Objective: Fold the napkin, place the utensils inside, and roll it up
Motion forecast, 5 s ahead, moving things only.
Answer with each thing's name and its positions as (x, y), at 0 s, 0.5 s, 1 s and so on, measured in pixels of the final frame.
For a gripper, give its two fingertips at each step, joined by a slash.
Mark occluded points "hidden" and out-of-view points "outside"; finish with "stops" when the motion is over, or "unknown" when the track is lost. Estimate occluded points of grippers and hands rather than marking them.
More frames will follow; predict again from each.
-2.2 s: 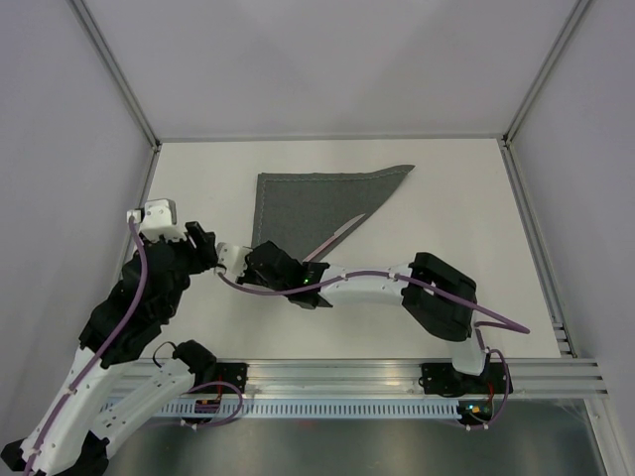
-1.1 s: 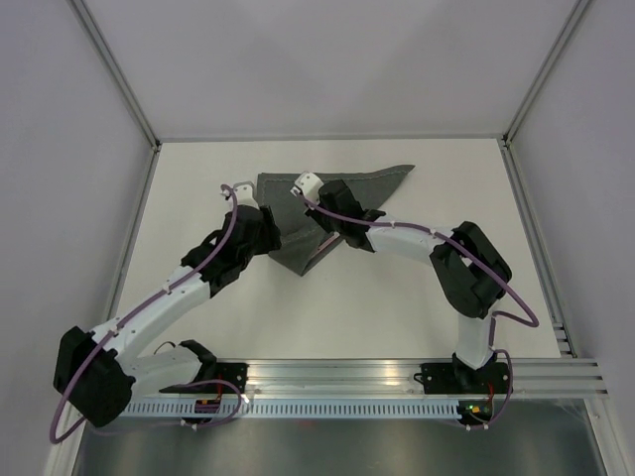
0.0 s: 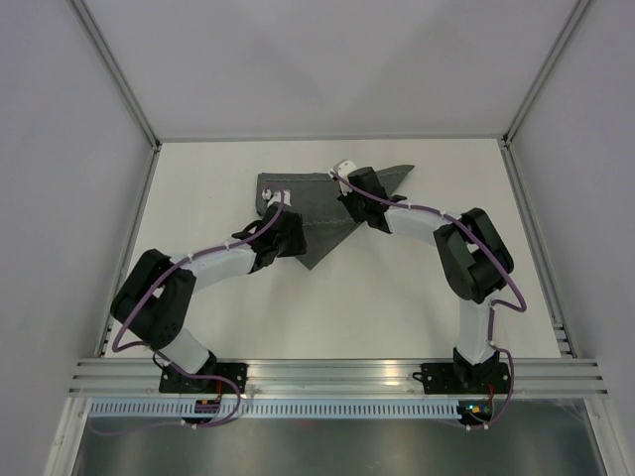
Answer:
grey cloth napkin: (319, 206) (319, 206) (319, 206) (319, 206) (319, 206) (319, 206) (319, 206) (319, 206) (316, 210) (312, 213) (309, 216)
robot's left gripper: (290, 245)/(305, 243) (293, 246)/(307, 245) (296, 243)/(310, 242) (298, 235)/(312, 234) (297, 237)/(311, 236) (297, 238)/(312, 237) (298, 242)/(312, 241) (300, 243)/(314, 243) (289, 228)/(304, 225) (273, 224)/(287, 220) (270, 226)/(284, 222)
robot's right gripper: (357, 207)/(357, 207) (356, 208)/(361, 205) (365, 192)/(380, 185) (408, 178)/(426, 182) (401, 174)/(416, 182) (400, 172)/(409, 178) (404, 176)/(404, 176) (399, 161)/(399, 161) (341, 187)/(341, 187) (321, 223)/(321, 223) (317, 240)/(317, 240)

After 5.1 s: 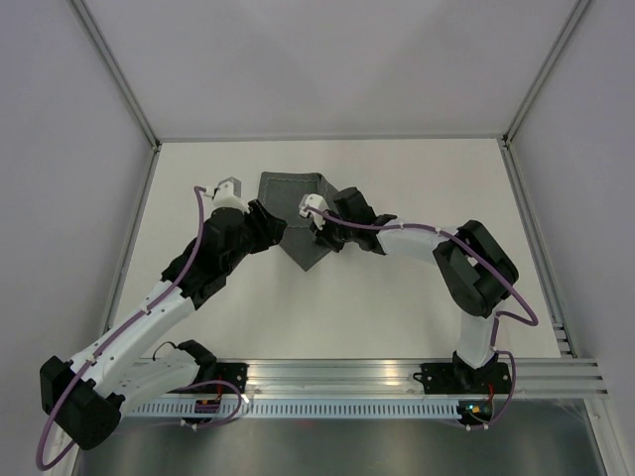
grey cloth napkin: (309, 216) (307, 217) (307, 217) (307, 217) (307, 217) (307, 217) (308, 218) (314, 223) (323, 231) stops
robot's left gripper: (270, 226)/(284, 222) (269, 230)/(284, 225) (267, 230)/(281, 226) (265, 233)/(281, 228) (254, 231)/(257, 228) (251, 232)/(251, 232) (255, 229)/(255, 229) (265, 214)/(265, 214) (283, 203)/(283, 203) (280, 201)/(285, 198) (265, 199)/(272, 195)
robot's right gripper: (317, 241)/(317, 241) (313, 246)/(314, 244) (309, 253)/(313, 243) (308, 240)/(315, 227) (341, 207)/(353, 196) (342, 213)/(354, 204) (345, 223)/(357, 213) (352, 239)/(364, 229) (361, 260)/(372, 250) (363, 254)/(375, 243) (364, 225)/(378, 210)

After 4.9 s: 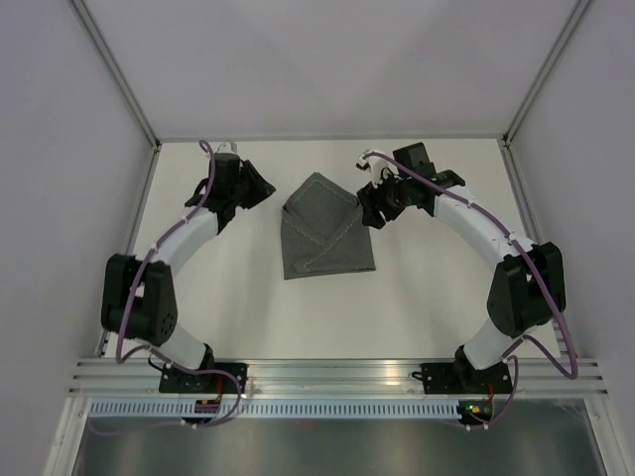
robot's left gripper: (266, 193)/(273, 189) (246, 210)/(255, 206) (243, 217)/(254, 212) (241, 225)/(253, 221) (241, 229)/(253, 226) (242, 230)/(254, 227) stops
robot's right gripper: (363, 222)/(377, 209) (368, 249)/(378, 229) (359, 257)/(364, 234) (346, 276)/(347, 252) (340, 283)/(340, 259) (335, 280)/(334, 259) (330, 276)/(329, 255) (331, 278)/(329, 260) (327, 274)/(327, 256) (325, 271)/(325, 255) (324, 268)/(324, 261)

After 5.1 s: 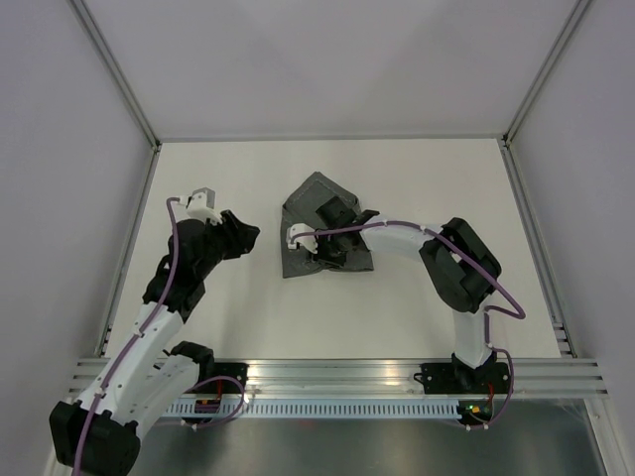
grey cloth napkin: (323, 230) (323, 230) (324, 230) (331, 236) (343, 245) (346, 247) stops
robot's left gripper: (245, 231)/(257, 228) (262, 241)/(274, 242) (291, 260)/(302, 266) (305, 257)/(322, 271) (323, 258)/(336, 277) (334, 264)/(344, 286) (337, 269)/(344, 292) (343, 274)/(346, 289) (345, 282)/(345, 286) stops
robot's right gripper: (324, 267)/(324, 262) (324, 266)/(325, 263) (326, 267)/(326, 264) (332, 273)/(332, 271) (343, 282)/(343, 280) (346, 284)/(347, 283) (349, 285)/(349, 284) (350, 286)/(350, 284) (351, 285)/(351, 284) (352, 287)/(354, 282) (359, 280)/(362, 272)

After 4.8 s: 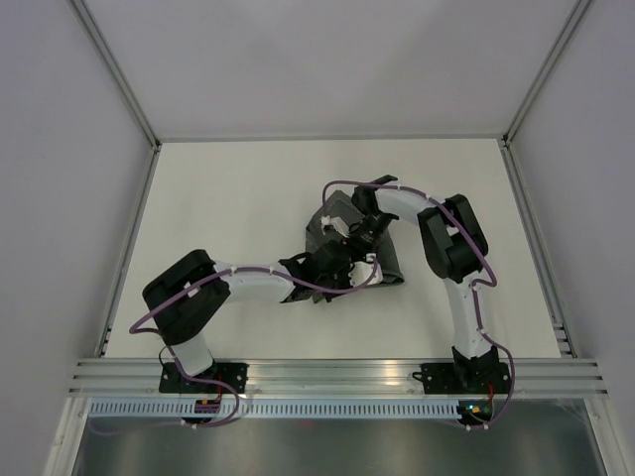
grey cloth napkin: (350, 249) (349, 250) (347, 250) (346, 249) (345, 248) (344, 248) (342, 248) (341, 249) (340, 251) stops
robot's left gripper: (347, 285)/(348, 288) (346, 287)/(347, 289) (347, 285)/(348, 287) (347, 285)/(348, 286) (348, 285)/(348, 286) (347, 287)/(348, 288) (347, 289)/(347, 289) (345, 289)/(346, 289) (343, 285)/(345, 287) (337, 265)/(341, 268) (307, 213)/(315, 217)
robot's right gripper: (356, 285)/(358, 278) (368, 258)/(372, 248) (385, 255)/(391, 241) (382, 275)/(386, 257) (366, 299)/(365, 282) (360, 295)/(358, 280) (354, 289)/(352, 277) (352, 288)/(351, 283) (352, 290)/(351, 286) stops

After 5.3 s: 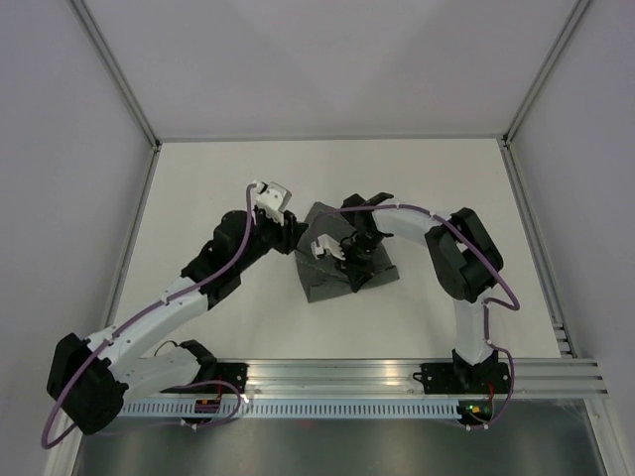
grey cloth napkin: (339, 256) (343, 256) (344, 256) (344, 256) (346, 256) (349, 258) (350, 259) (352, 260) stops
robot's left gripper: (297, 218)/(307, 223) (315, 244)/(326, 254) (328, 270)/(336, 283) (342, 285)/(348, 299) (348, 287)/(352, 295) (353, 290)/(355, 295) (357, 292)/(358, 297) (358, 291)/(360, 295) (359, 293)/(360, 296) stops
robot's right gripper: (353, 290)/(352, 287) (351, 291)/(351, 289) (351, 293)/(350, 291) (351, 292)/(351, 291) (352, 293)/(352, 292) (356, 294)/(356, 293) (359, 294)/(360, 291) (360, 283)/(362, 278) (377, 241)/(380, 233) (390, 273)/(394, 252) (375, 291)/(375, 268)

